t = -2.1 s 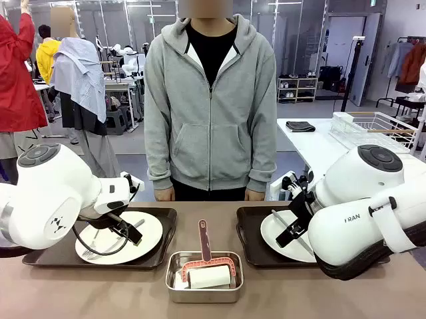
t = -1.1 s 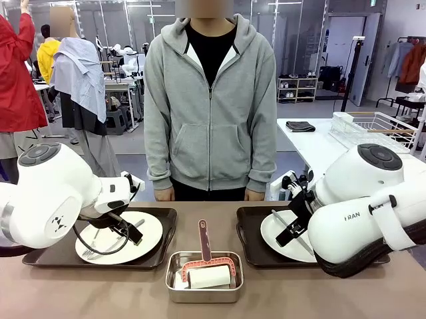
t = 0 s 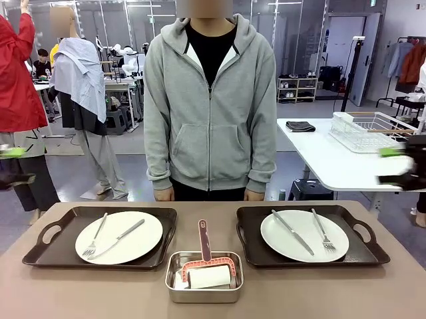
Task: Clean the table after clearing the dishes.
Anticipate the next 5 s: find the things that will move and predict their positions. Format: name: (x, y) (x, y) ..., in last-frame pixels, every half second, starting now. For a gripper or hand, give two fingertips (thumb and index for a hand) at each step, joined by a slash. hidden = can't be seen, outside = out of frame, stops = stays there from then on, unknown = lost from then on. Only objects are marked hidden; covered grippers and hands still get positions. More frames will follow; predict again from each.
dark brown tray: (311, 236) (311, 236) (311, 236) (310, 234) (308, 233) (291, 209) (285, 174) (303, 152) (314, 143) (319, 142) (319, 142)
white plate: (304, 236) (304, 236) (304, 236) (303, 235) (302, 233) (288, 208) (283, 172) (302, 151) (311, 142) (315, 140) (315, 140)
silver knife: (293, 233) (293, 233) (293, 233) (292, 231) (292, 230) (280, 207) (279, 174) (297, 158) hidden (313, 142) (313, 142)
silver fork: (323, 232) (323, 232) (323, 232) (322, 231) (320, 230) (301, 202) (287, 166) (299, 152) hidden (317, 138) (317, 138)
hand on the left: (173, 201)/(168, 207) (178, 198)/(174, 204) (202, 185)/(203, 191) (220, 199)/(218, 208) (239, 213)/(233, 225) (242, 201)/(240, 215) (264, 172)/(264, 190) (301, 153)/(301, 164) (316, 146)/(317, 153) (321, 141)/(321, 149) (309, 138)/(313, 141)
hand on the right: (246, 200)/(252, 207) (251, 199)/(256, 206) (278, 194)/(284, 201) (313, 205)/(320, 209) (348, 215)/(356, 216) (322, 187)/(326, 189) (287, 150)/(289, 154) (292, 135)/(295, 138) (296, 129)/(300, 132) outside outside
robot's left gripper: (16, 158)/(23, 181) outside outside stops
robot's right gripper: (384, 180)/(387, 153) outside outside outside outside outside outside (332, 138)/(327, 117) (257, 163)/(244, 155) (225, 188)/(217, 194) (223, 196)/(219, 203)

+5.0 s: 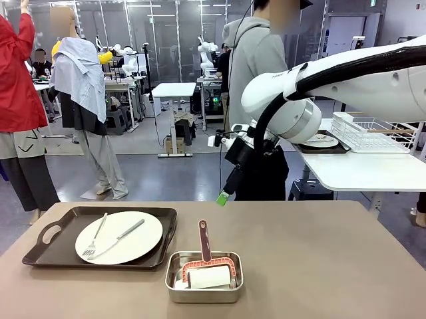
lint roller with pink frame: (208, 265) (208, 265) (208, 265) (208, 265) (208, 265) (208, 265) (208, 266) (207, 261) (204, 246) (204, 202) (235, 199)
silver fork: (317, 138) (317, 138) hidden (310, 98) (315, 92) (321, 97) (318, 94) (321, 96) (343, 115) hidden hidden
dark grey cloth: hidden hidden hidden (310, 97) (319, 100) (318, 99) (315, 99) (309, 100) hidden hidden hidden
hand on the left: (309, 138)/(313, 141) (309, 136)/(315, 139) (293, 116)/(297, 120) (308, 99)/(311, 102) (312, 97)/(315, 101) (313, 97)/(316, 101) (316, 95)/(318, 100) (323, 99)/(326, 104) (344, 108)/(346, 114) outside (320, 132)/(319, 137)
hand on the right: outside outside outside (308, 87)/(310, 92) (315, 90)/(317, 94) (318, 93)/(321, 97) (316, 87)/(319, 91) (317, 84)/(319, 88) outside outside outside
robot's right gripper: (223, 196)/(219, 203) (220, 197)/(216, 204) (209, 210)/(210, 216) (205, 224)/(209, 227) (201, 239)/(204, 238) (203, 246)/(206, 244) (203, 250)/(204, 249) (204, 251)/(204, 250) (201, 235)/(201, 235) (198, 170)/(195, 169) (242, 181)/(238, 179)

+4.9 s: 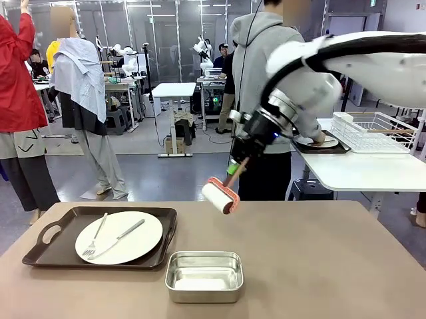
lint roller with pink frame: (225, 189) (277, 238) (271, 228) (270, 231) (262, 241) (266, 243) (296, 244) (339, 244) (376, 243) (390, 232) (398, 223)
white plate: (315, 140) (315, 140) (315, 140) (315, 140) (315, 140) (315, 140) (315, 140) (315, 140) (311, 126) (313, 124) (315, 124)
silver knife: (313, 142) (309, 114) hidden (314, 103) (319, 100) (336, 95) (348, 109) (345, 120) stops
dark grey cloth: hidden (301, 116) (310, 115) (308, 110) (308, 111) (291, 115) (290, 114) hidden (313, 111) (309, 116) (320, 112)
hand on the left: (321, 138)/(319, 144) (318, 107)/(321, 112) (308, 108)/(310, 112) (309, 102)/(312, 107) (316, 101)/(319, 105) (337, 97)/(339, 102) (349, 107)/(348, 114) (331, 140)/(333, 146) (324, 128)/(323, 136) (317, 119)/(319, 126) (317, 120)/(323, 127)
robot's right gripper: (233, 174)/(230, 172) (292, 227)/(288, 222) (286, 219)/(283, 214) (286, 219)/(282, 215) (274, 234)/(270, 229) (277, 237)/(273, 232) (313, 236)/(309, 232) (353, 234)/(348, 231) (388, 227)/(381, 226) (400, 216)/(392, 216) (413, 198)/(405, 198)

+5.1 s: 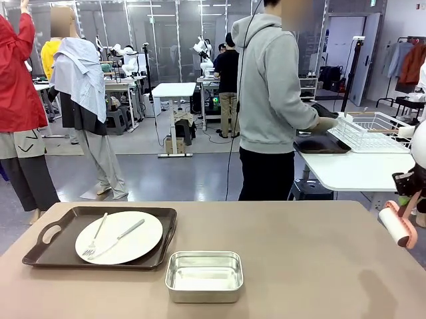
lint roller with pink frame: (400, 221) (399, 222) (399, 221) (358, 191) (239, 173) (203, 213) (205, 227) (202, 232) (202, 243) (202, 254) (202, 256)
white plate: (315, 124) (318, 120) (317, 120) (346, 110) hidden hidden hidden hidden hidden hidden hidden
dark grey cloth: (323, 112) (323, 110) (325, 110) (313, 125) hidden hidden hidden hidden hidden hidden hidden
hand on the left: (317, 120)/(324, 128) (319, 113)/(325, 121) (320, 111)/(322, 121) (354, 105)/(358, 111) (389, 94)/(393, 100) outside outside outside outside outside outside
robot's right gripper: (411, 201)/(403, 201) (409, 202)/(401, 202) (409, 202)/(401, 201) (361, 159)/(354, 161) (238, 160)/(236, 165) (199, 214)/(200, 222) (198, 213)/(199, 220) (200, 224)/(201, 231) (196, 239)/(196, 245) (199, 242)/(198, 248) (201, 226)/(199, 248)

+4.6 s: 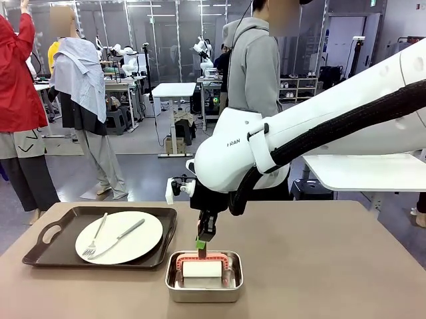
dark brown tray: (102, 237) (102, 237) (102, 237) (102, 237) (102, 237) (102, 237) (102, 237) (102, 237) (102, 237) (103, 235) (165, 203)
white plate: (119, 238) (119, 238) (119, 238) (119, 238) (119, 238) (119, 238) (119, 238) (119, 238) (119, 237) (120, 235) (175, 201)
silver knife: (118, 239) (118, 239) (118, 239) (118, 239) (118, 239) (118, 239) (118, 239) (118, 239) (118, 238) (118, 237) (175, 202)
silver fork: (95, 237) (95, 237) (95, 237) (95, 237) (95, 237) (95, 237) (95, 237) (95, 237) (95, 236) (96, 235) (155, 202)
hand on the left: outside outside (158, 184)/(154, 190) (162, 184)/(159, 189) (173, 190)/(169, 195) (182, 199)/(177, 204) (170, 199)/(164, 205) (150, 197)/(145, 203) (110, 200)/(105, 205) (55, 217)/(50, 220) (113, 193)/(105, 201)
hand on the right: outside outside outside outside outside (255, 199)/(260, 205) (247, 199)/(252, 205) (228, 196)/(232, 202) (202, 202)/(206, 207) (172, 225)/(178, 231) (215, 190)/(220, 195)
robot's right gripper: (199, 242)/(198, 248) (200, 226)/(199, 246) (199, 225)/(198, 248) (199, 224)/(198, 247) (199, 224)/(198, 247) (227, 190)/(217, 201) (357, 196)/(347, 182) outside outside stops

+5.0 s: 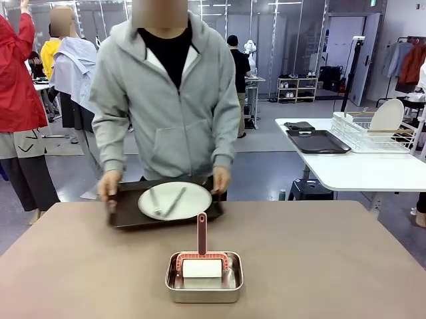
dark brown tray: (165, 203) (214, 179) (264, 156) (313, 132) (317, 137) stops
white plate: (175, 201) (219, 177) (262, 153) (306, 129) (312, 134) (315, 137) stops
silver knife: (175, 202) hidden hidden hidden (313, 136) stops
silver fork: (155, 202) hidden hidden hidden (317, 138) (318, 139) (318, 139) (318, 131) (319, 118) (319, 105) (316, 99)
dark grey cloth: (300, 126) hidden hidden hidden hidden (300, 126) (300, 126) (303, 122) (310, 114) (316, 107) (315, 100)
hand on the left: (113, 193)/(105, 201) (183, 175)/(178, 183) (254, 156)/(251, 166) (324, 137)/(324, 148) (327, 139)/(324, 149) (324, 140)/(320, 148) (322, 137)/(318, 143) (321, 129)/(318, 133) (319, 117)/(316, 122) (317, 106)/(315, 111) (313, 100)/(311, 105)
hand on the right: (215, 190)/(220, 195) outside outside outside outside (301, 122)/(305, 122) outside outside outside (307, 96)/(315, 97) (304, 94)/(312, 95)
robot's left gripper: outside outside outside (99, 153)/(91, 160) (139, 220)/(136, 207) (140, 213)/(136, 201) (157, 198)/(158, 182) (187, 205)/(190, 190) (195, 214)/(194, 200) (201, 230)/(200, 217) (203, 240)/(203, 237)

